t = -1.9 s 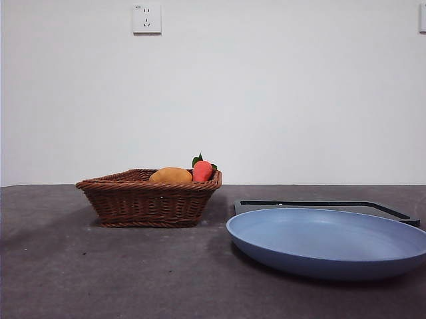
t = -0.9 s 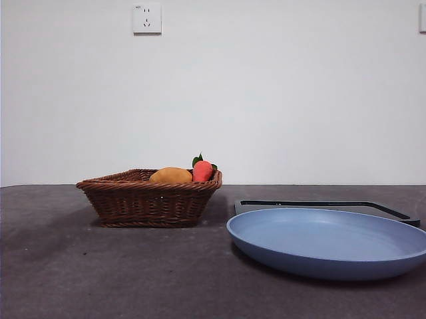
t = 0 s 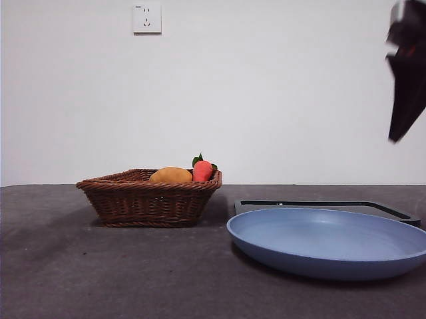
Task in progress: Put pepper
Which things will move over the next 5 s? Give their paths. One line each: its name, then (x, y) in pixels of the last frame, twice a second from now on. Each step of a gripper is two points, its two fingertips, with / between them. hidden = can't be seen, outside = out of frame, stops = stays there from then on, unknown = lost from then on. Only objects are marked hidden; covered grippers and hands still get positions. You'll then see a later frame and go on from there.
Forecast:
blue plate: (330, 243) (330, 243) (326, 243) (331, 113) (358, 39) (360, 29) (361, 24) (358, 35) (326, 118) (299, 127) (302, 133)
green pepper: hidden hidden hidden hidden hidden hidden hidden (155, 176) (189, 40) (265, 94) (283, 123)
left gripper: outside outside outside (41, 73)/(78, 52) (130, 140)/(165, 135) (134, 178)/(167, 176) (138, 203)/(165, 202) (146, 180)/(166, 181) (170, 41)/(198, 44) (244, 98)/(275, 100) (256, 128)/(292, 130)
right gripper: (392, 142)/(425, 148) (382, 222)/(416, 230) (388, 237)/(400, 241) (401, 101)/(412, 109) outside outside outside outside (393, 111)/(402, 118) (366, 128)/(374, 134) (372, 129)/(380, 135)

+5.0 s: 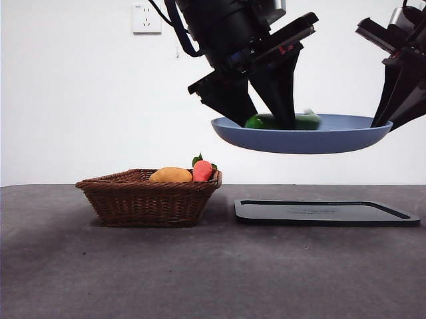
blue plate: (302, 133) (311, 138) (329, 154) (319, 186) (315, 201) stops
green pepper: (283, 123) (300, 128) (332, 149) (322, 183) (317, 197) stops
left gripper: (256, 129)/(292, 132) (264, 116)/(294, 108) outside outside outside outside outside outside outside outside outside
right gripper: (371, 129)/(379, 135) (383, 133)/(390, 140) (395, 150)/(401, 156) (374, 185)/(378, 192) (366, 200)/(376, 210) (384, 119)/(404, 128) outside outside outside outside outside

